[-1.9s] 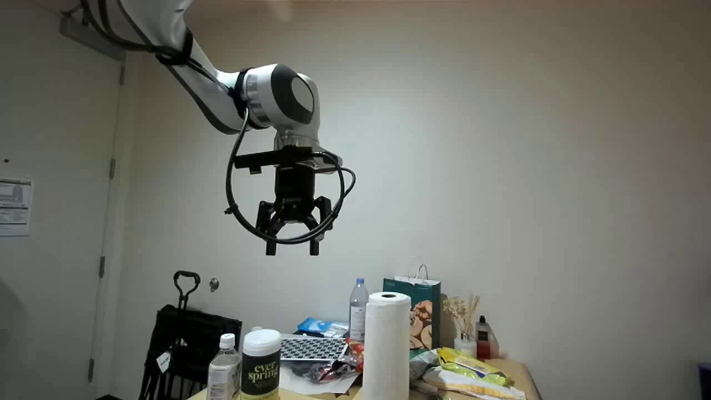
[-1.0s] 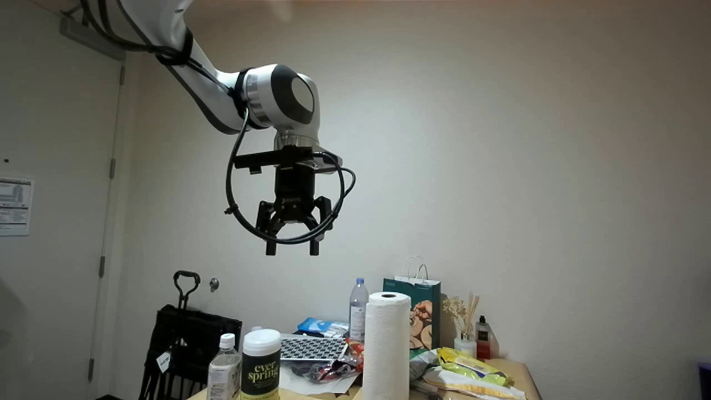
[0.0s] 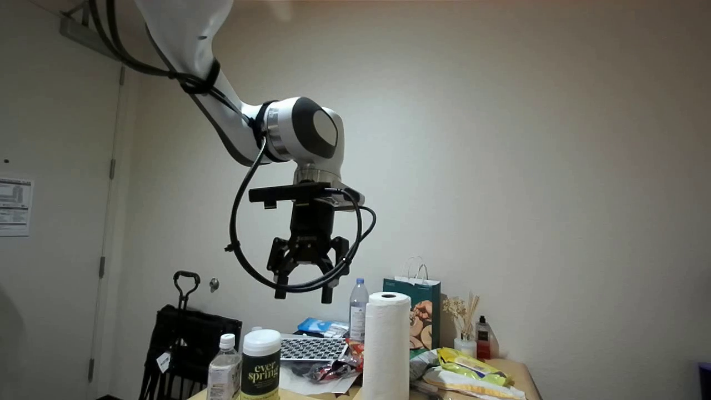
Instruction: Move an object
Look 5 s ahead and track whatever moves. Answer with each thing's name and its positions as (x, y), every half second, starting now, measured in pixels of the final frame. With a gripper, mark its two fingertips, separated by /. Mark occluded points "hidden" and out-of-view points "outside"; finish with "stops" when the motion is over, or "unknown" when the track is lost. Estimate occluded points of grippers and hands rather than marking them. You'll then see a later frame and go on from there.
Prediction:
gripper: (325, 304)/(283, 300) (330, 310)/(286, 307) (331, 348)/(287, 341) outside/(296, 395) outside outside outside outside outside outside outside

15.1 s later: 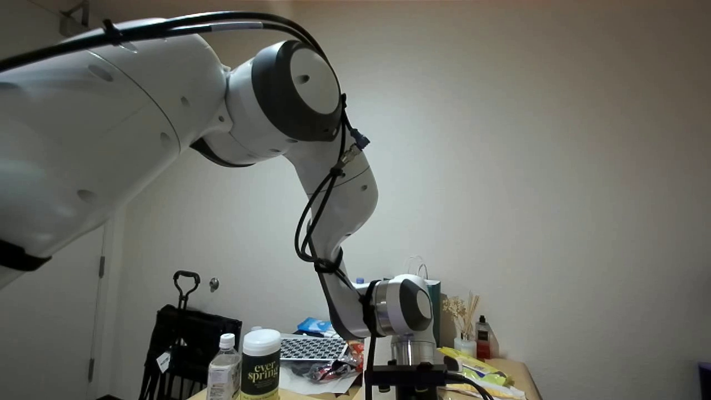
thin translucent plastic stick: hidden hidden hidden hidden hidden hidden hidden hidden (428, 397) (399, 388) (381, 387)
gripper: outside outside outside outside outside outside outside outside (435, 396)/(432, 397) (406, 376)/(403, 377) (391, 375)/(388, 376)

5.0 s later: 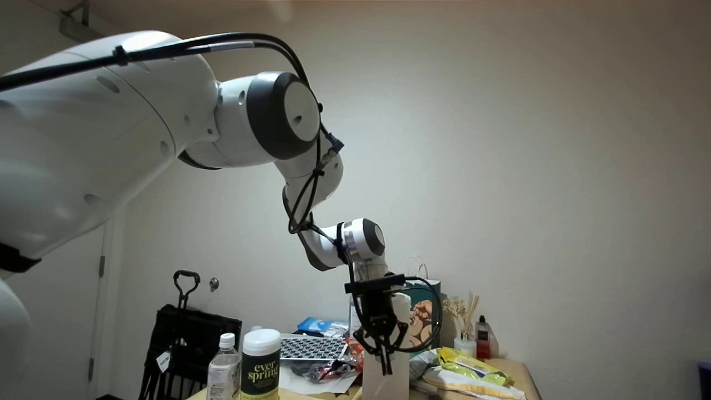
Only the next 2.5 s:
thin translucent plastic stick: (381, 387) (360, 391) (339, 391) (327, 393) hidden hidden
gripper: (391, 375)/(388, 376) (368, 384)/(365, 384) (351, 382)/(349, 383) (335, 386)/(332, 386) (344, 384)/(323, 387) (356, 373)/(318, 379)

